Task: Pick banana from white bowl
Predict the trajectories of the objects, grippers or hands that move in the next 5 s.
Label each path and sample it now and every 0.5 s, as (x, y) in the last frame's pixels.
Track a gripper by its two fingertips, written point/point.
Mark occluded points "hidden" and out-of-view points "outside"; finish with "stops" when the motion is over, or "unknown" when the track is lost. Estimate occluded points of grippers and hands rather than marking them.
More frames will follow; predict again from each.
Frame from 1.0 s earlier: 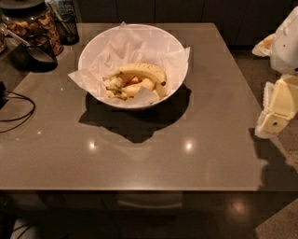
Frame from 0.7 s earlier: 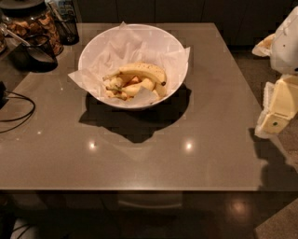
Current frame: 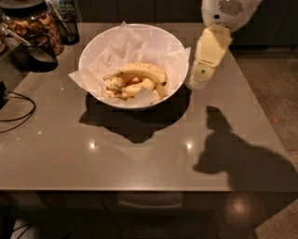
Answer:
cream robot gripper: (196, 87)/(213, 34) (188, 83)/(208, 32) (171, 79)/(196, 33) (154, 74)/(183, 36) (144, 74)/(174, 43) (138, 74)/(167, 48) (136, 73)/(165, 48) (133, 71)/(163, 49) (136, 70)/(164, 50) (137, 73)/(163, 55) (138, 75)/(161, 58)

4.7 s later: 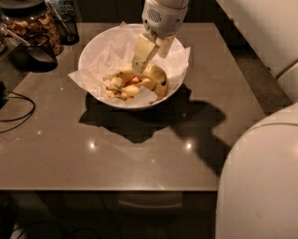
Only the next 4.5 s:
spotted yellow banana: (140, 71) (140, 71) (140, 71) (140, 72) (140, 72) (141, 72) (143, 68) (146, 64) (154, 72) (168, 89)
cream robot gripper: (137, 74)/(162, 56) (138, 76)/(160, 60) (139, 78)/(158, 63) (142, 78)/(155, 67) (144, 77)/(153, 68) (144, 76)/(153, 67) (147, 73)/(156, 62) (149, 71)/(158, 59) (158, 80)/(167, 65) (173, 99)/(181, 81)

